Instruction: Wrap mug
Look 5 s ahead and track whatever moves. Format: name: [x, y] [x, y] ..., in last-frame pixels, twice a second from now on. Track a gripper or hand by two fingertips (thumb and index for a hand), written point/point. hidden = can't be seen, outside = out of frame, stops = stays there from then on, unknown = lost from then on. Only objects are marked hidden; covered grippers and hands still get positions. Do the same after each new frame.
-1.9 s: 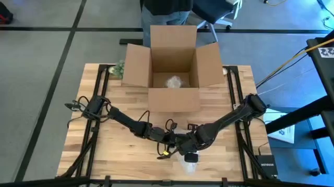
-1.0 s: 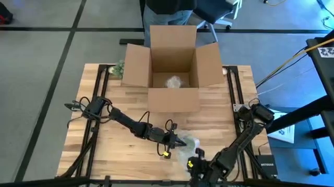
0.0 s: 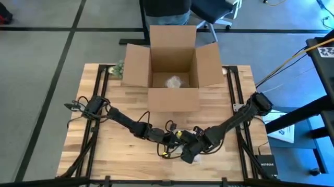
right gripper: [174, 135]/[173, 137] [173, 136]/[173, 138] [174, 137]/[173, 139] stops
human hand: outside outside outside [124, 21]/[120, 25] [78, 34]/[75, 39] [42, 31]/[41, 36] outside outside outside outside outside

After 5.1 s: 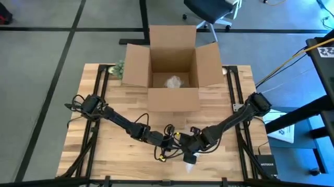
bubble wrap sheet: [187, 147] [188, 147] [189, 147] [190, 146] [190, 146] [187, 145] [185, 144] [183, 143] [182, 143] stops
left gripper: [181, 147]/[181, 148] [181, 147]/[181, 148] [181, 147]/[181, 148] [181, 147]/[181, 148] [180, 149]/[179, 150] [176, 151]/[176, 153] [171, 147]/[170, 149] [170, 142]/[170, 143] [170, 139]/[170, 141] [169, 141]/[169, 142] [168, 141]/[168, 142]
right gripper: [173, 140]/[172, 142] [173, 139]/[173, 141] [174, 141]/[173, 143] [182, 138]/[180, 143] [186, 137]/[186, 145] [185, 139]/[185, 148] [181, 136]/[181, 146] [178, 136]/[178, 146] [176, 136]/[176, 146] [177, 138]/[178, 146] [178, 142]/[179, 147]

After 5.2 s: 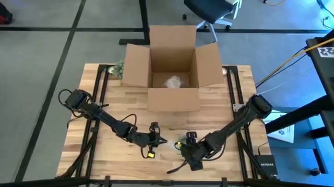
green mug: [183, 144] [176, 128] [170, 112] [163, 96] [170, 64] [161, 78] [161, 73] [169, 66] [168, 69] [168, 71] [173, 67]
bubble wrap sheet: [180, 144] [174, 127] [169, 111] [163, 94] [169, 61] [160, 75] [160, 70] [168, 63] [167, 65] [167, 68] [173, 64]
left gripper: [168, 141]/[168, 142] [164, 141]/[164, 142] [160, 141]/[160, 142] [157, 141]/[157, 142] [158, 135]/[158, 136] [159, 133]/[159, 135] [156, 132]/[156, 133] [151, 137]/[150, 138] [151, 138]/[151, 139] stops
right gripper: [178, 143]/[179, 148] [174, 127]/[175, 132] [170, 111]/[171, 116] [166, 95]/[167, 100] [167, 63]/[166, 69] [163, 75]/[161, 79] [163, 70]/[162, 75] [169, 64]/[168, 69] [169, 66]/[168, 71] [170, 68]/[168, 73] [172, 64]/[170, 69]

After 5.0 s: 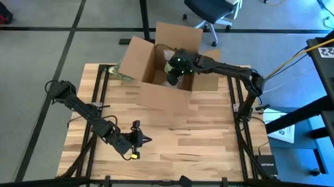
green mug: [173, 67] [176, 74] [177, 76] [177, 76] [177, 76] [177, 76] [174, 73] stops
bubble wrap sheet: [173, 64] [175, 72] [176, 75] [176, 75] [176, 75] [176, 75] [173, 72] stops
left gripper: [152, 139]/[152, 140] [152, 139]/[152, 140] [153, 137]/[153, 138] [153, 136]/[153, 137] [153, 136]/[153, 137] [153, 136]/[153, 137] [156, 128]/[156, 129] [149, 131]/[149, 132] [144, 123]/[144, 124] [138, 116]/[138, 117] [133, 109]/[133, 110]
right gripper: [172, 64]/[170, 69] [173, 65]/[170, 74] [179, 62]/[175, 72] [188, 97]/[187, 108] [186, 119]/[185, 128] [190, 103]/[188, 110] [195, 98]/[194, 102] [193, 126]/[194, 127] [198, 120]/[198, 121] [202, 114]/[203, 115] [207, 108]/[207, 110]

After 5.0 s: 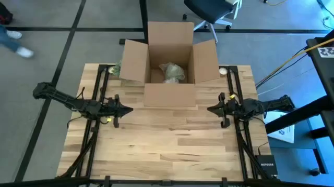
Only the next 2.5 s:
human hand: outside outside [22, 18]/[21, 25] [62, 24]/[63, 33] [85, 37]/[84, 41] [106, 33]/[105, 37]

